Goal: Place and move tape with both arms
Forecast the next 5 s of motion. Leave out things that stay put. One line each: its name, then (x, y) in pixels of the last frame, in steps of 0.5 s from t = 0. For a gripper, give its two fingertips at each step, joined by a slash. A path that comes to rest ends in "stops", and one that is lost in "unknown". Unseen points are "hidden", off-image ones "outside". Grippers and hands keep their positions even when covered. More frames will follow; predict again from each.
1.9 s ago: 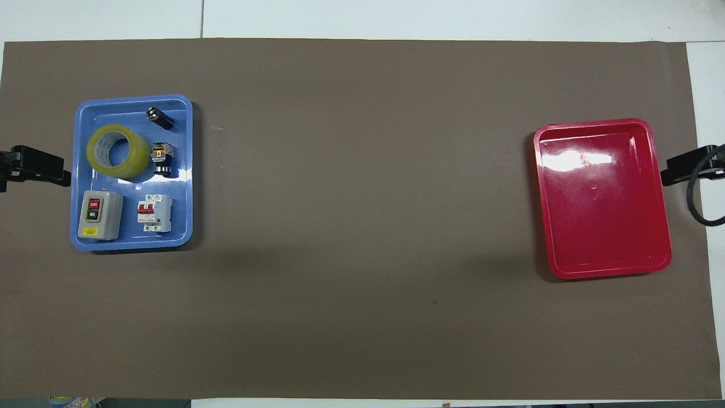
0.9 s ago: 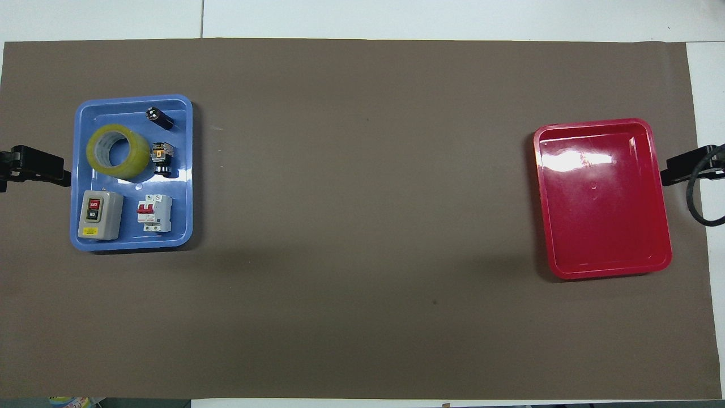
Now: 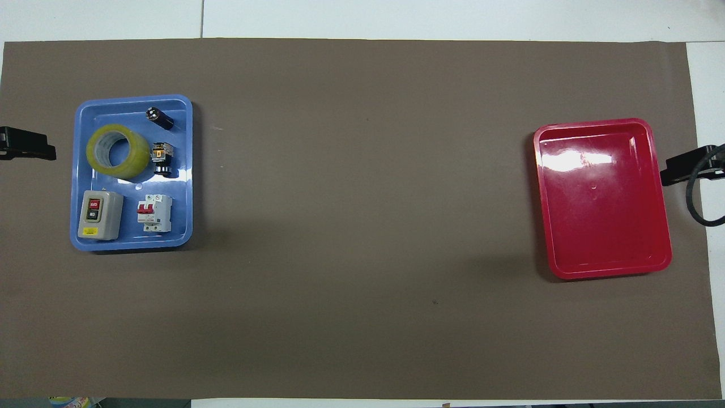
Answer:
yellow tape roll: (118, 152) (118, 152) (118, 152) (118, 152) (118, 158) (117, 163) (209, 169) (324, 194) (365, 200) stops
robot's left gripper: (50, 151)/outside (87, 141)/(41, 147) (112, 143)/(72, 146) (123, 154)/(89, 156) (113, 160)/(103, 161) (90, 168)/(80, 169) (212, 172)/(202, 174) (319, 201)/(309, 203) (353, 200)/(344, 202) (355, 178)/(318, 190) (257, 176)/(211, 189)
robot's right gripper: outside/(668, 177) outside/(668, 177) outside/(668, 177) outside/(668, 177) outside/(667, 177) outside/(667, 177) outside/(667, 177) outside/(667, 177) outside/(667, 177) outside/(667, 177) (708, 176)/(645, 181)

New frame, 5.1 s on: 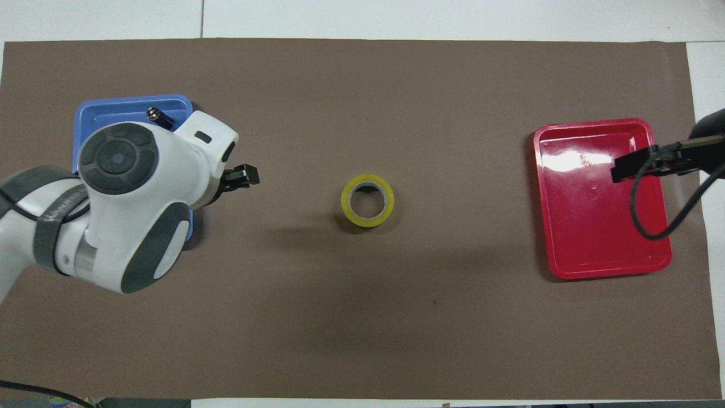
yellow tape roll: (367, 201) (367, 201) (367, 201) (367, 201) (368, 201) (390, 190) (486, 174) (591, 175) (600, 190) (597, 195) (596, 196)
robot's left gripper: (239, 180)/(192, 191) (115, 176)/(62, 181) (51, 176)/outside (60, 184)/(0, 189) (56, 183)/outside (44, 176)/outside stops
robot's right gripper: (678, 167)/(617, 174) (467, 163)/(416, 166) (411, 177)/(369, 181) (413, 190)/(376, 193) (403, 193)/(383, 195) (399, 198)/(391, 199) (526, 156)/(516, 158) (630, 165)/(621, 168) (630, 181)/(621, 184) (622, 187)/(613, 190) (657, 168)/(617, 181)

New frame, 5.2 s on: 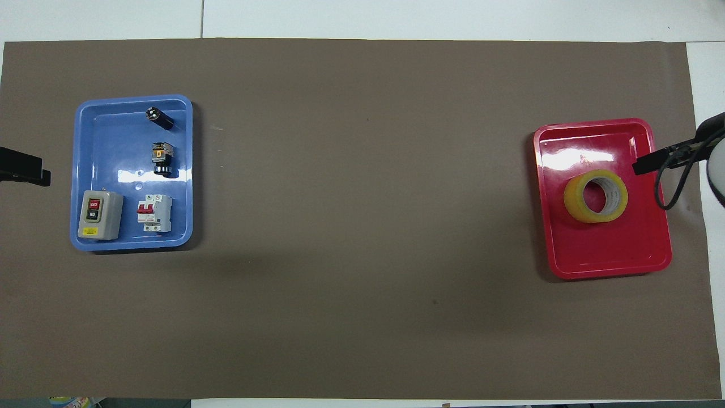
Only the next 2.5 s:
robot's right gripper: (686, 155)/(638, 168) outside/(688, 171) outside/(675, 203) outside/(676, 198) outside/(678, 191) outside/(677, 181)

